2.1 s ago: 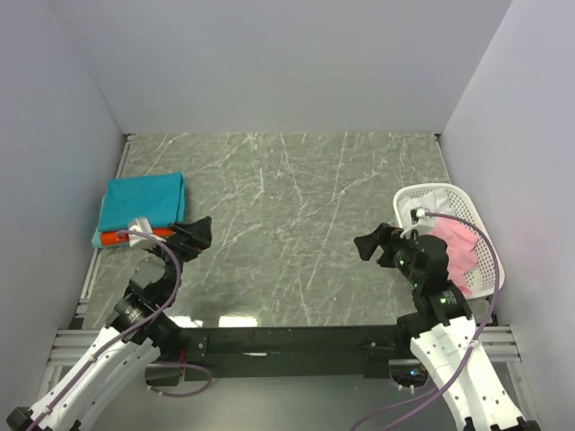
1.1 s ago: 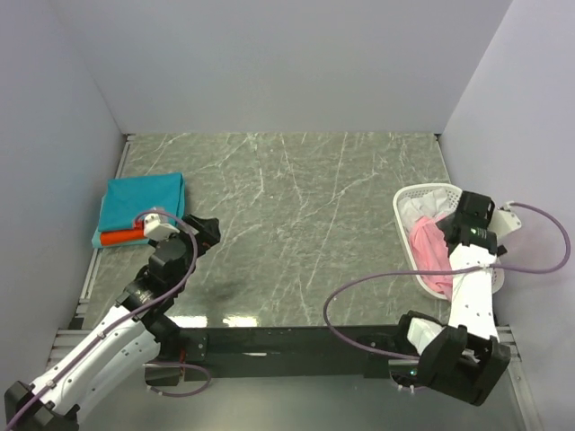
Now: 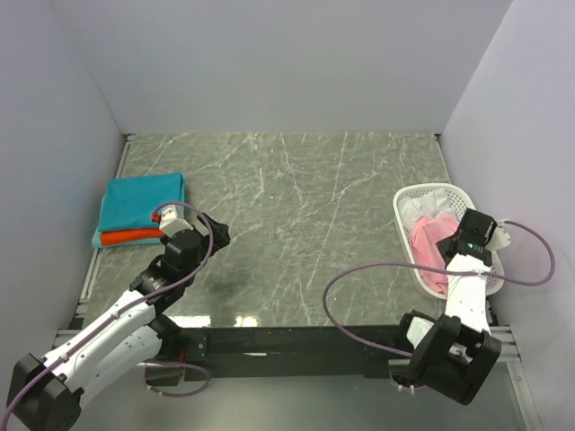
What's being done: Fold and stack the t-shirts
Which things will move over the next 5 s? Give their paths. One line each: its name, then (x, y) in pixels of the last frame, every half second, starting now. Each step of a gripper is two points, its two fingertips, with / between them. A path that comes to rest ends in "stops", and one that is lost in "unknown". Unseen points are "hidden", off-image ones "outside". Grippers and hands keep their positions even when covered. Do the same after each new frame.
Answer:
pink t-shirt: (442, 252) (442, 252) (442, 250) (451, 242) (442, 210) (366, 185) (309, 196) (283, 207) stops
robot's left gripper: (201, 239)/(225, 225) (201, 240)/(226, 226) (201, 241)/(227, 227) (202, 240)/(227, 227) (203, 239)/(228, 226) (204, 240)/(229, 226) (199, 239)/(224, 224) (205, 239)/(229, 224) (216, 253)/(240, 238) (220, 225)/(235, 213) (240, 209)/(240, 209)
robot's right gripper: (446, 252)/(446, 252) (455, 234)/(466, 255) (445, 246)/(451, 259) (468, 232)/(468, 232) (482, 190)/(482, 190) (375, 158)/(375, 158) (304, 175)/(304, 175) (283, 178)/(308, 179) (332, 223)/(355, 227) (330, 237)/(351, 242) (328, 241)/(348, 245)

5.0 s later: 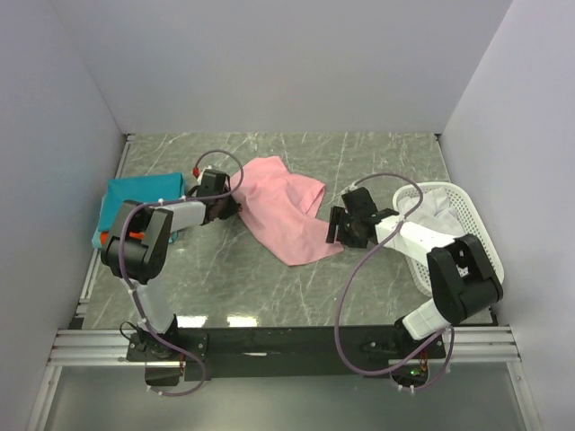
pink t-shirt: (282, 209) (283, 212) (285, 212) (289, 206) (286, 210) (285, 177) (291, 169) (288, 204) (282, 240) (281, 235) (278, 218)
robot's left gripper: (240, 209)/(240, 209) (237, 213)/(237, 213) (236, 206)/(236, 206) (228, 161)/(228, 161) (203, 148)/(203, 148) (232, 92)/(232, 92) (230, 136)/(230, 136) (204, 220)/(232, 209) (229, 249)/(256, 240) (227, 251)/(253, 238) (230, 206)/(254, 194)
robot's right gripper: (327, 240)/(347, 244) (324, 233)/(339, 234) (332, 226)/(332, 226) (395, 173)/(395, 173) (415, 180)/(415, 180) (375, 122)/(375, 122) (365, 180)/(365, 180) (317, 276)/(335, 276) (322, 228)/(348, 233) (304, 207)/(328, 211) (306, 228)/(329, 232)

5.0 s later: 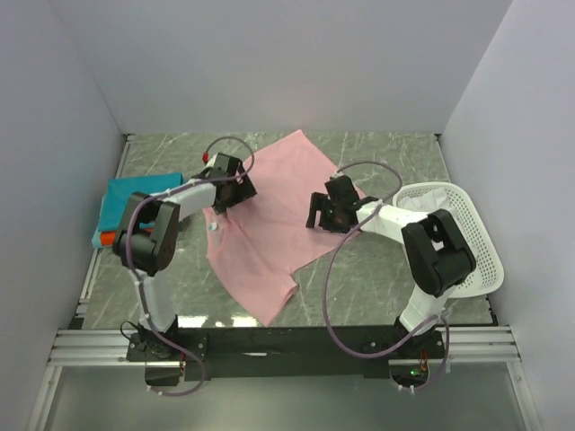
pink t-shirt: (278, 218) (276, 225) (275, 231) (278, 231) (281, 223) (286, 208) (286, 207) (286, 207) (286, 208) (282, 213) (280, 215)
robot's left gripper: (229, 209)/(253, 197) (244, 181)/(267, 171) (204, 217)/(229, 200) (196, 282)/(216, 260) (211, 252)/(232, 231) (203, 250)/(224, 229) (183, 275)/(201, 254) (196, 258)/(204, 249) (205, 256)/(205, 256) (192, 264)/(192, 264) (191, 269)/(191, 269)
robot's right gripper: (307, 227)/(330, 231) (290, 258)/(315, 259) (307, 249)/(333, 251) (319, 256)/(345, 262) (322, 229)/(344, 239) (332, 219)/(356, 229) (340, 232)/(364, 242) (346, 238)/(371, 248) (348, 240)/(373, 250) (354, 252)/(377, 263) (355, 265)/(375, 274)

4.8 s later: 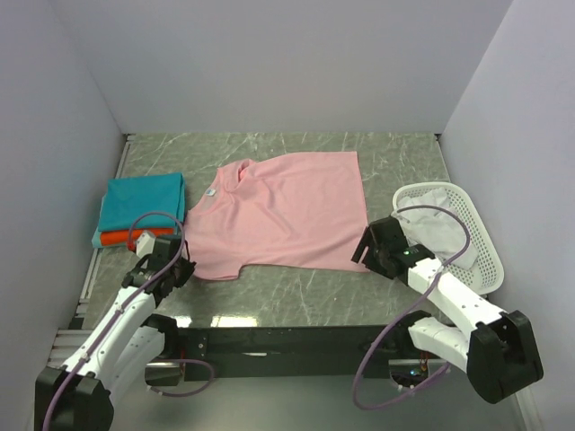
pink t-shirt: (280, 215) (280, 215) (280, 215) (279, 206) (276, 207) (254, 243) (276, 255) (290, 247) (292, 241) (293, 242) (293, 247)
robot's left gripper: (191, 268)/(191, 268) (191, 269)/(191, 269) (191, 269)/(191, 269) (180, 218)/(180, 218) (134, 165)/(134, 165) (35, 171)/(35, 171) (133, 137)/(133, 137) (206, 157)/(206, 157) (224, 160)/(224, 160) (217, 173)/(217, 173) (211, 204)/(211, 204)
robot's right gripper: (355, 258)/(376, 268) (357, 265)/(371, 272) (362, 269)/(362, 269) (377, 221)/(377, 221) (424, 190)/(424, 190) (444, 208)/(444, 208) (426, 199)/(426, 199) (381, 178)/(381, 178) (369, 167)/(369, 167) (369, 169)/(369, 169) (374, 173)/(374, 173)

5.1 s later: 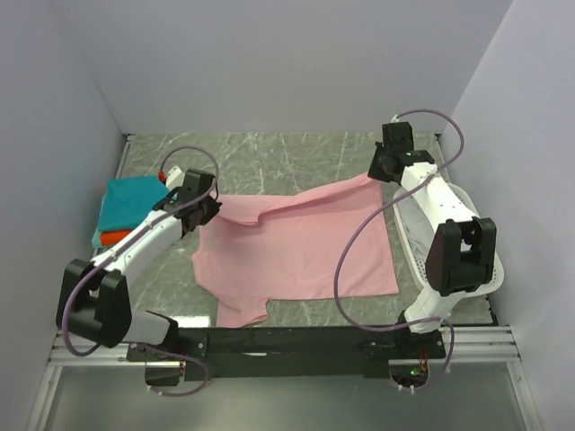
pink t-shirt: (294, 249) (294, 251) (294, 253) (294, 253) (293, 253) (291, 248) (290, 234) (290, 230) stops
robot's left gripper: (213, 209)/(213, 209) (213, 232)/(213, 232) (212, 245)/(217, 240) (203, 246)/(225, 224) (221, 219)/(244, 202) (220, 217)/(241, 199) (227, 191)/(247, 174) (211, 205)/(234, 186) (194, 291)/(211, 267) (206, 277)/(207, 274) (203, 276)/(203, 276)
robot's right gripper: (374, 176)/(374, 176) (377, 187)/(377, 187) (383, 202)/(386, 203) (370, 194)/(389, 198) (345, 199)/(364, 202) (339, 205)/(357, 208) (343, 188)/(360, 193) (344, 183)/(363, 188) (340, 214)/(361, 218) (342, 209)/(363, 214) (342, 209)/(363, 214)

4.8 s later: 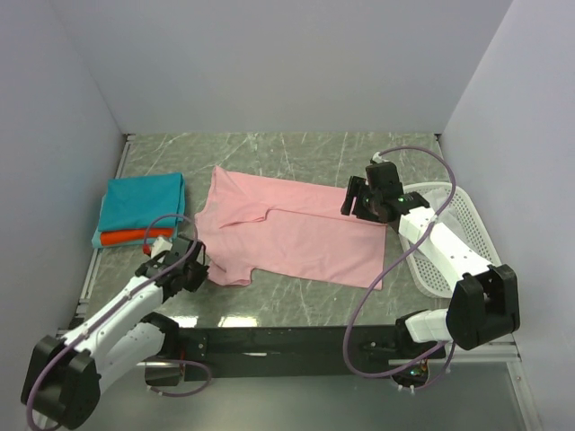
pink t-shirt: (290, 230) (288, 230) (288, 233) (288, 233) (288, 233) (288, 233) (288, 233) (289, 232) (290, 225) (290, 220) (290, 217)
robot's left gripper: (205, 275)/(205, 275) (200, 282)/(200, 282) (196, 282)/(196, 282) (206, 275)/(206, 275) (209, 266)/(209, 266) (210, 264)/(210, 264) (210, 263)/(210, 263) (211, 259)/(211, 259) (213, 238)/(213, 238) (215, 216)/(215, 216) (211, 199)/(211, 199)
robot's right gripper: (342, 209)/(363, 214) (342, 211)/(362, 215) (341, 212)/(361, 217) (349, 251)/(370, 257) (356, 270)/(376, 282) (359, 279)/(375, 292) (366, 284)/(368, 285) (370, 275)/(370, 275) (373, 259)/(373, 259) (379, 247)/(379, 247) (377, 232)/(377, 232)

